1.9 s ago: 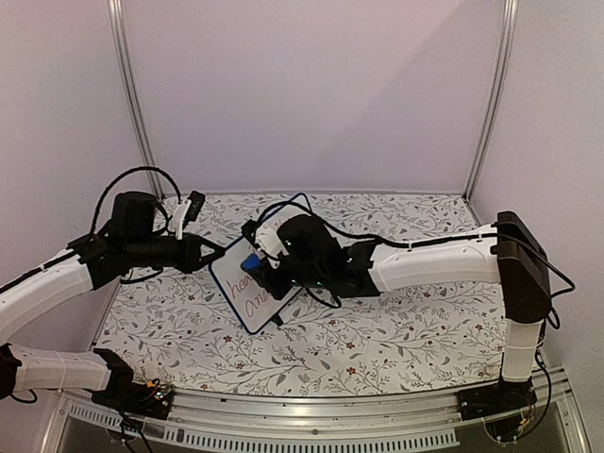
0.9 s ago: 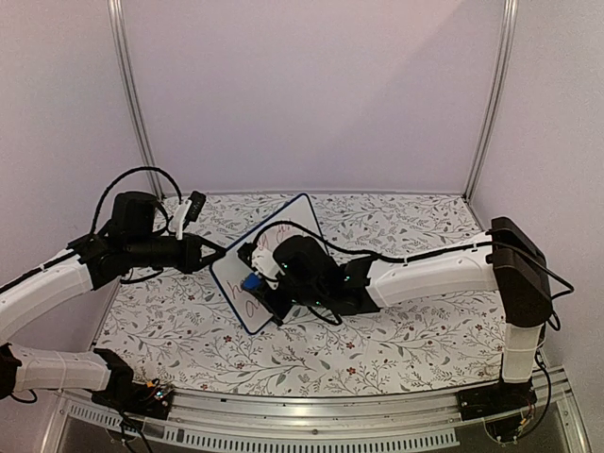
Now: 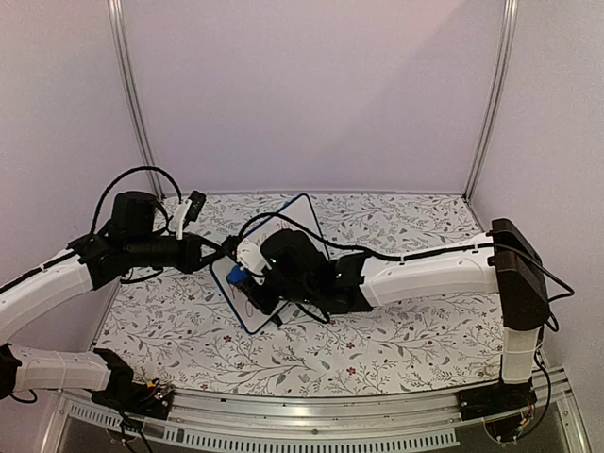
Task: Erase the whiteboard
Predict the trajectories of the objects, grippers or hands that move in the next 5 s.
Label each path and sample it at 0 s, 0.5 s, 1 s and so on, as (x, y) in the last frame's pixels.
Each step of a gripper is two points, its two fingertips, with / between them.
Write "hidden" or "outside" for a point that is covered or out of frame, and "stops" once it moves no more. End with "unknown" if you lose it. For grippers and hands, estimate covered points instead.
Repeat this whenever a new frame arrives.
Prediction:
blue eraser: (239, 277) (241, 284) (233, 283) (237, 288) (252, 261) (279, 225) (259, 243) (259, 244) (261, 254) (260, 248) (259, 241)
robot's right gripper: (238, 284)/(243, 277) (240, 290)/(245, 283) (228, 280)/(234, 273) (239, 295)/(244, 288) (260, 261)/(265, 255) (273, 229)/(279, 224) (258, 249)/(264, 243) (257, 251)/(263, 245) (261, 262)/(267, 257) (262, 263)/(267, 258) (259, 246)/(264, 240)

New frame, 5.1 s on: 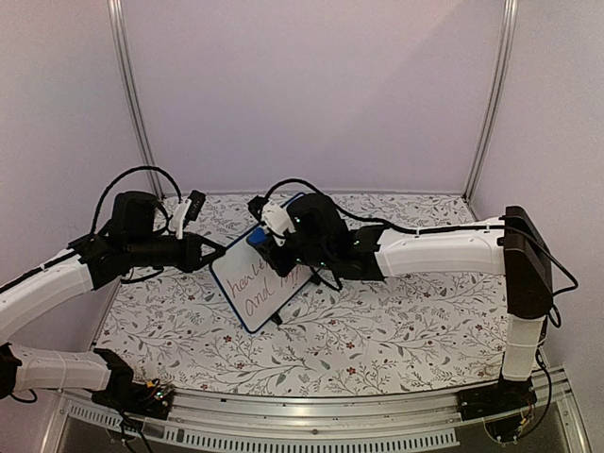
blue eraser: (259, 240) (269, 257) (264, 244) (269, 242) (273, 251) (269, 243) (269, 251) (273, 254) (278, 233) (288, 236) (288, 242)
robot's right gripper: (259, 246)/(264, 240) (269, 264)/(274, 258) (265, 250)/(271, 244) (265, 239)/(271, 234) (275, 262)/(280, 257) (265, 237)/(271, 232) (267, 260)/(273, 255) (272, 267)/(277, 262) (281, 234)/(286, 229) (290, 253)/(296, 248) (284, 242)/(289, 238)

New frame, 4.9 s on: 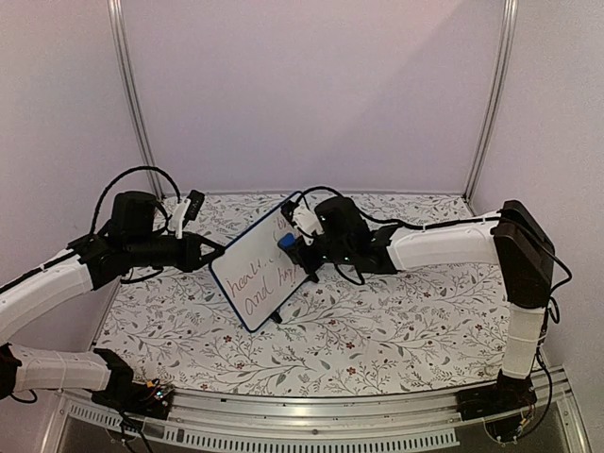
blue eraser: (289, 243) (284, 238) (285, 248) (279, 228) (287, 232) (289, 228) (286, 218) (291, 233) (288, 218) (291, 223) (293, 227)
robot's right gripper: (287, 250)/(293, 245) (279, 236)/(285, 231) (285, 259)/(291, 254) (277, 225)/(283, 221) (285, 236)/(291, 231) (291, 242)/(296, 238) (282, 220)/(287, 216) (291, 241)/(296, 237) (287, 221)/(292, 217) (288, 228)/(293, 224) (292, 234)/(297, 230)

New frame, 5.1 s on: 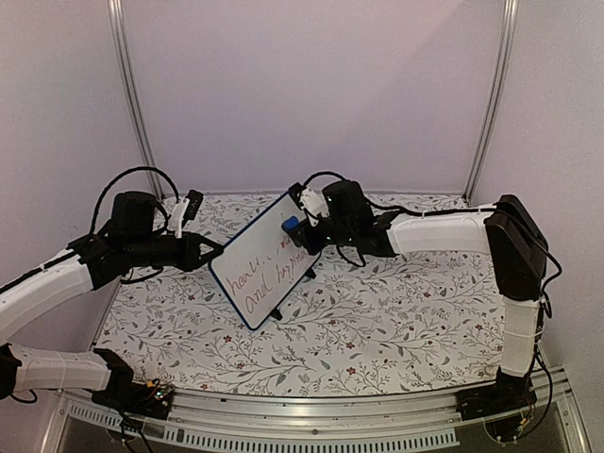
blue eraser: (293, 226) (290, 212) (297, 226) (296, 221) (293, 200) (287, 206) (269, 222) (254, 239) (245, 252) (251, 254) (255, 253)
robot's right gripper: (292, 232)/(297, 228) (288, 214)/(293, 210) (296, 235)/(302, 231) (291, 230)/(297, 226) (291, 206)/(297, 202) (283, 214)/(288, 210) (266, 231)/(271, 227) (250, 249)/(256, 243) (242, 262)/(246, 255) (251, 264)/(256, 257) (255, 262)/(260, 256)

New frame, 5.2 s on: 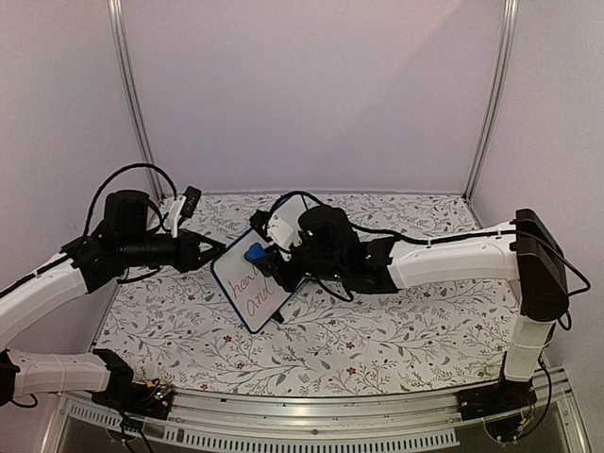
blue eraser: (257, 255) (260, 259) (263, 263) (252, 271) (243, 274) (239, 277) (236, 280) (236, 282) (234, 273) (237, 287) (234, 285)
robot's right gripper: (256, 263)/(261, 257) (259, 268)/(264, 262) (262, 268)/(267, 262) (251, 279)/(256, 273) (241, 282)/(246, 275) (235, 285)/(240, 279) (233, 288)/(239, 282) (235, 290)/(240, 284) (234, 280)/(239, 274) (233, 289)/(239, 282) (240, 296)/(246, 290)

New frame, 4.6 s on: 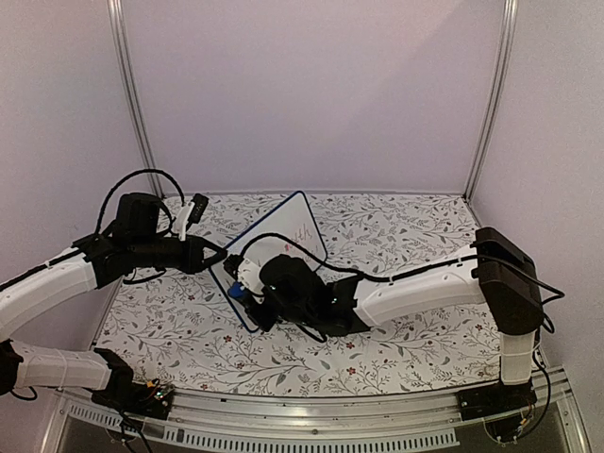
blue eraser: (239, 293) (232, 282) (236, 289) (239, 297) (240, 292) (239, 292) (242, 298) (238, 295) (239, 301) (237, 301) (231, 290)
robot's right gripper: (239, 298)/(244, 292) (235, 286)/(240, 279) (231, 279)/(236, 273) (244, 301)/(249, 295) (245, 296)/(250, 289) (242, 293)/(247, 286) (247, 302)/(252, 295) (240, 296)/(245, 289) (242, 301)/(247, 295) (246, 307)/(251, 300) (235, 289)/(240, 282)

